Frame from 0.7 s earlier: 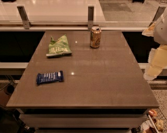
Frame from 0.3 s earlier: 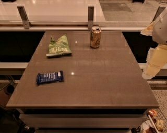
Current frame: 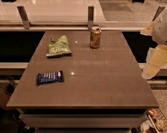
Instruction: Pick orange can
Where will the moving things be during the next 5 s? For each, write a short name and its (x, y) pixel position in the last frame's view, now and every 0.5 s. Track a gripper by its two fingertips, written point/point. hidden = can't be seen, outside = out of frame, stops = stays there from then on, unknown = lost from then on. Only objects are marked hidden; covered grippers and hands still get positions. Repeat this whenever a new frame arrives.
robot gripper: (146, 76)/(141, 32) (143, 72)/(143, 32) (135, 66)/(142, 31) (126, 58)/(138, 28) (117, 51)/(133, 25) (109, 45)/(126, 24) (102, 41)/(118, 24) (100, 41)/(116, 24) (94, 42)/(110, 26) (90, 41)/(105, 27) (87, 41)/(100, 29)

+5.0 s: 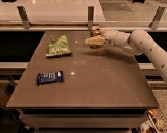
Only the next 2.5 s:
orange can: (96, 37) (94, 38) (92, 38) (91, 38) (92, 36) (94, 30)
robot gripper: (87, 41)/(100, 29) (87, 39)/(96, 30) (87, 38)/(93, 31) (86, 37)/(92, 31) (86, 36)/(92, 29) (89, 30)/(95, 23)

